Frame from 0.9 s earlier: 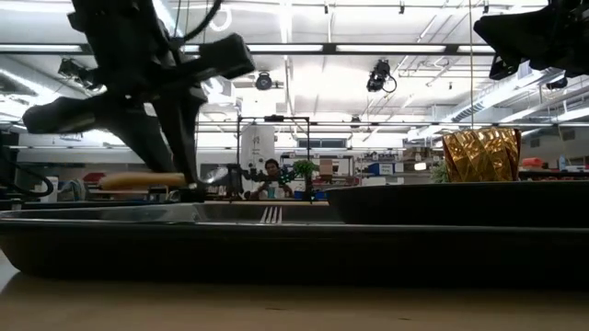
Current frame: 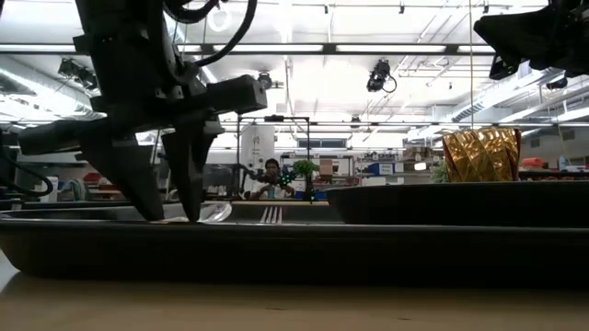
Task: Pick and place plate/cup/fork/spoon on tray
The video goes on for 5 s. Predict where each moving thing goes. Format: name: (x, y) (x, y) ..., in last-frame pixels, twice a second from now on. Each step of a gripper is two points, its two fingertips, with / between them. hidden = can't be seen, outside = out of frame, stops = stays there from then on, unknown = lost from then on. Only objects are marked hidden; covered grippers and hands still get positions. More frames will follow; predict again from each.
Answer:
left gripper: (157, 222)/(193, 222) (257, 120)/(269, 121) (337, 83)/(345, 82) (353, 41)/(359, 39) (305, 10)/(311, 10) outside outside (161, 54)/(151, 43) (159, 77)/(154, 68) stops

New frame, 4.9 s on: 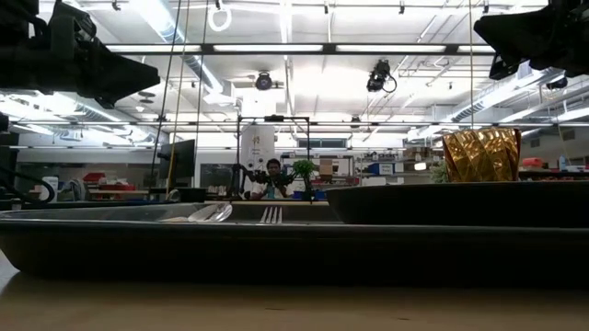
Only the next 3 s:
right gripper: (473, 28)/(481, 18) (473, 51)/(479, 44) (473, 74)/(476, 69) stops

